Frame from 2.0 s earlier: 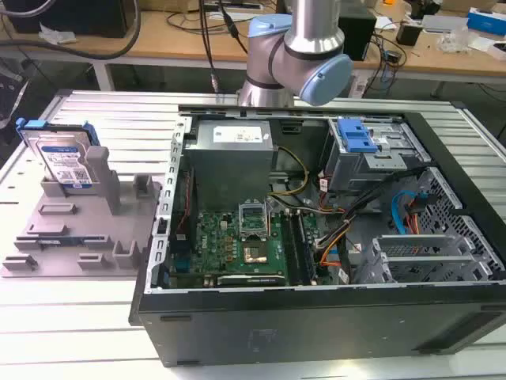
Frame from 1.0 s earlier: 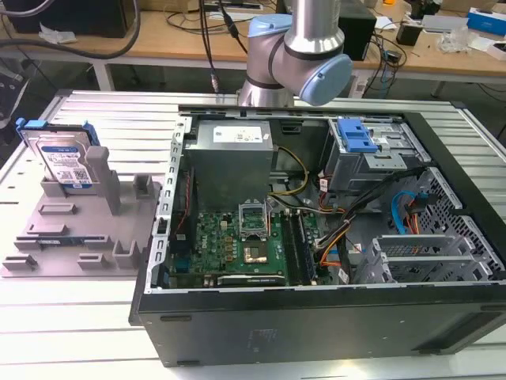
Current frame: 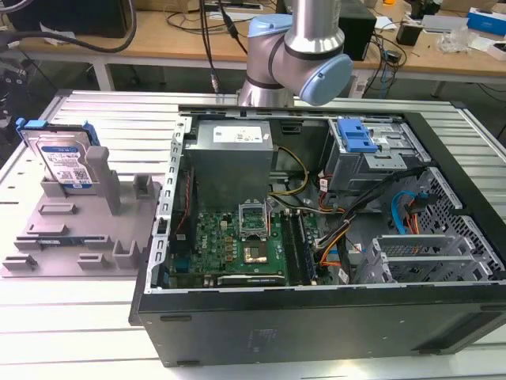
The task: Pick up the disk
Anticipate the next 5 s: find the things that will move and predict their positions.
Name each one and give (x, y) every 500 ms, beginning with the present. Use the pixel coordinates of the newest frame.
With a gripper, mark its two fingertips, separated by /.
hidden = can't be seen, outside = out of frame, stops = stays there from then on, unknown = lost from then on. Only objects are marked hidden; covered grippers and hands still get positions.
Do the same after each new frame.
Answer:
black two-finger gripper: (10, 142)/(1, 146) (11, 142)/(2, 146) (12, 141)/(4, 146) (19, 139)/(13, 146) (28, 136)/(28, 146) (30, 135)/(28, 146) (29, 134)/(27, 146) (28, 133)/(27, 146) (26, 133)/(26, 146) stops

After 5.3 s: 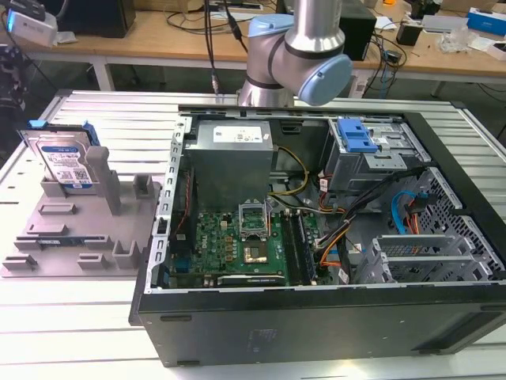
black two-finger gripper: (24, 129)/(23, 143) (32, 121)/(24, 141) (38, 112)/(25, 135) (41, 103)/(23, 123) (39, 102)/(21, 123) (35, 104)/(19, 124) (34, 106)/(18, 125) (35, 108)/(19, 127) (36, 110)/(21, 129) (38, 114)/(24, 131) (40, 117)/(27, 132)

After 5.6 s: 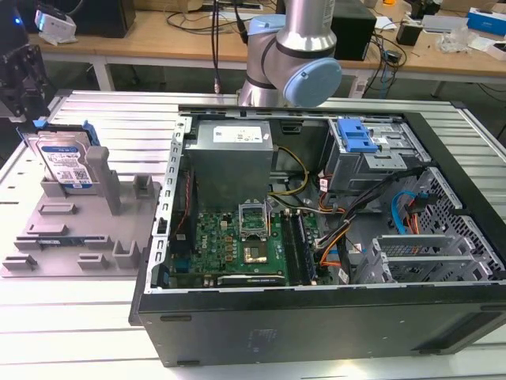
black two-finger gripper: (42, 121)/(30, 134) (42, 125)/(31, 137) (43, 129)/(32, 140) (43, 130)/(33, 142) (44, 131)/(34, 143) (44, 133)/(35, 144) (44, 135)/(37, 146) (44, 137)/(39, 147) stops

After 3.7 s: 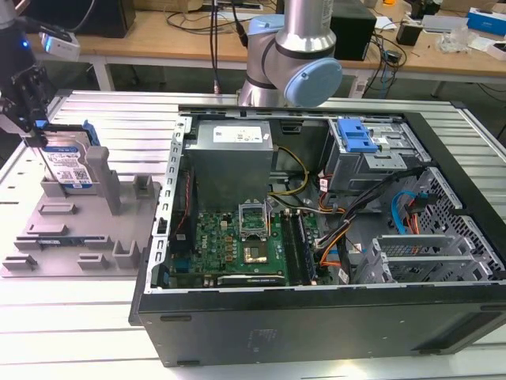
hard disk in blue caddy: (65, 158) (65, 158) (65, 158) (64, 156) (64, 154) (63, 152) (62, 150) (59, 144) (54, 130) (48, 117) (43, 104)
black two-finger gripper: (43, 138)/(40, 147) (44, 138)/(40, 148) (44, 139)/(41, 149) (43, 138)/(40, 147) (42, 135)/(39, 145) (40, 133)/(37, 142) (39, 131)/(36, 140) (34, 122)/(31, 130) (26, 102)/(23, 110) (17, 81)/(14, 90) (8, 61)/(5, 69)

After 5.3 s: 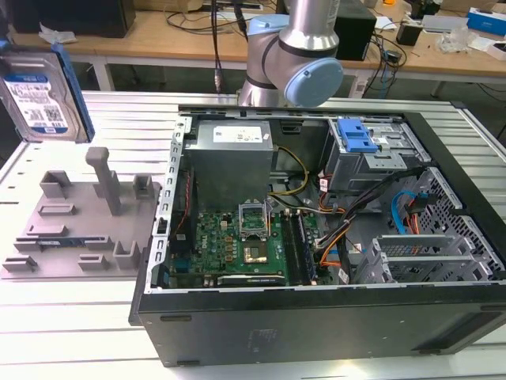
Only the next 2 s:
hard disk in blue caddy: (40, 96) (33, 80) (26, 61) stops
black two-finger gripper: (3, 49)/(0, 57) (1, 40)/(0, 47) outside outside outside

